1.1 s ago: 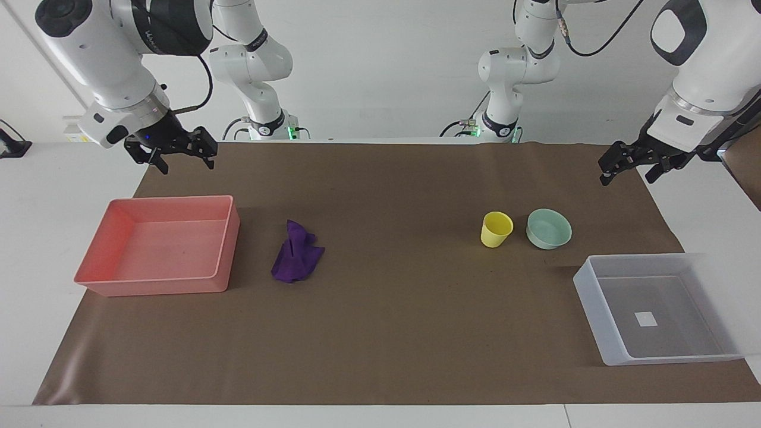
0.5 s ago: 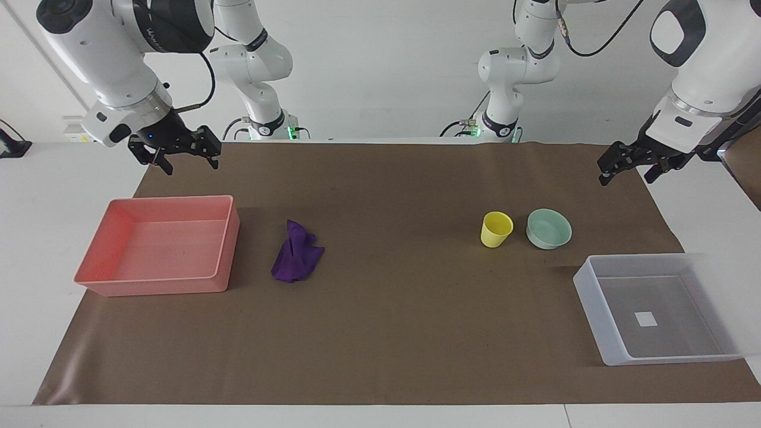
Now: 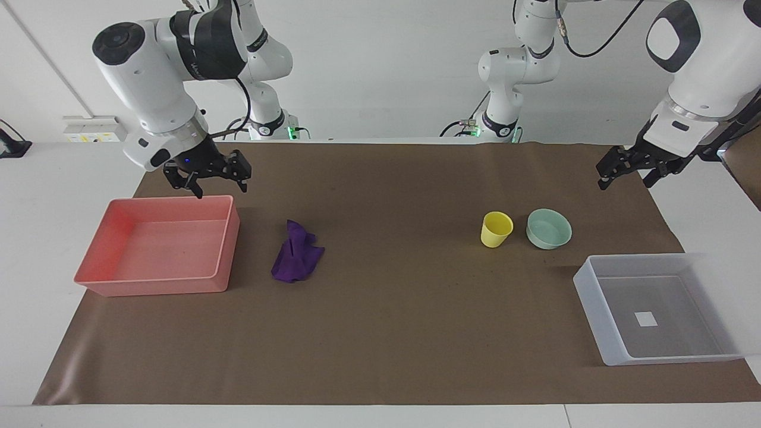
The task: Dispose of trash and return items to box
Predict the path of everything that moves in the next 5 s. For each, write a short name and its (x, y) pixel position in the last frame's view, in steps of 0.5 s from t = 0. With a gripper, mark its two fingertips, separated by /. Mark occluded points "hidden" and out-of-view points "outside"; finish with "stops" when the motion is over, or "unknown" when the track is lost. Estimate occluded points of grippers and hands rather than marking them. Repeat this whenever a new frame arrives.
purple cloth: (296, 253) (296, 254) (296, 254) (295, 255) (272, 240) (208, 220) (187, 225) (196, 242) stops
pale green bowl: (548, 228) (548, 228) (548, 228) (547, 232) (569, 210) (626, 254) (643, 292) (638, 309) stops
robot's left gripper: (605, 186)/(647, 183) (571, 219)/(602, 216) (558, 233)/(578, 229) (566, 232)/(567, 232) (591, 203)/(592, 203) (660, 230)/(660, 230) (659, 301)/(660, 301) (661, 302)/(679, 296) (586, 219)/(620, 217) (496, 220)/(526, 219) (511, 232)/(514, 232)
robot's right gripper: (202, 195)/(243, 190) (251, 239)/(288, 232) (275, 263)/(307, 257) (288, 264)/(295, 262) (265, 249)/(270, 249) (192, 227)/(197, 226) (179, 239)/(184, 238) (172, 241)/(198, 238) (174, 223)/(211, 218) (186, 190)/(226, 187) (170, 156)/(212, 152)

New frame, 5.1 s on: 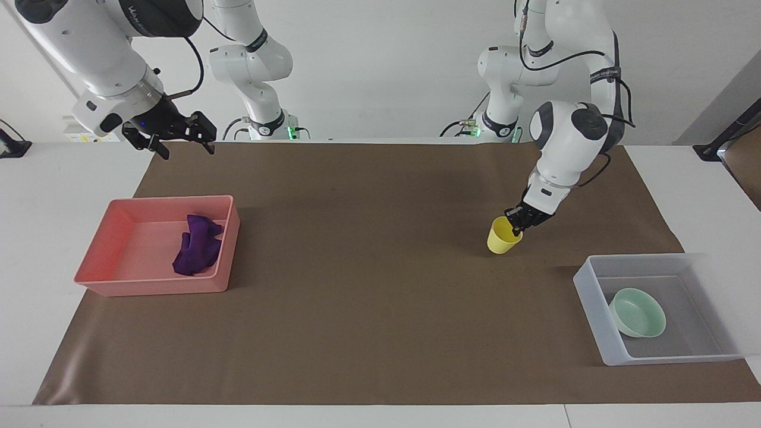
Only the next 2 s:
yellow cup: (504, 235) (582, 236) (637, 279) (639, 301) (640, 301)
robot's left gripper: (516, 235)/(517, 234) (601, 232)/(602, 232) (661, 284)/(662, 284) (645, 297)/(659, 289) (615, 226)/(644, 218)

